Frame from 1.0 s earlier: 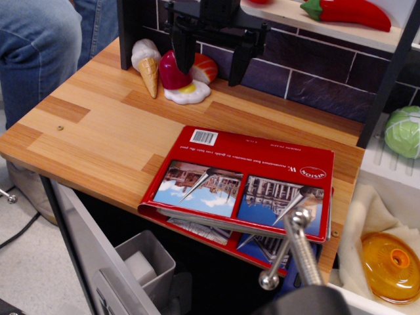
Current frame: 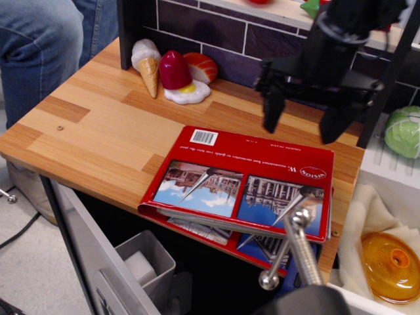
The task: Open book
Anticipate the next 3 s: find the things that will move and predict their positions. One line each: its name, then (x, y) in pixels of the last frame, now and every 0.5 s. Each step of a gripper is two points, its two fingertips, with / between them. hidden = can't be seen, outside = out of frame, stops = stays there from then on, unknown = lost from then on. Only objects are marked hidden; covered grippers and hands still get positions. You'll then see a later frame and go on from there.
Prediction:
red spiral-bound book: (241, 194) (241, 194) (241, 194) (240, 193) (239, 184) (213, 168) (172, 148)
black robot gripper: (269, 132)/(327, 143) (313, 167)/(362, 180) (305, 192)/(348, 206) (290, 181)/(334, 202) (258, 125)/(310, 151) (164, 73)/(217, 102) (54, 26)/(106, 58)

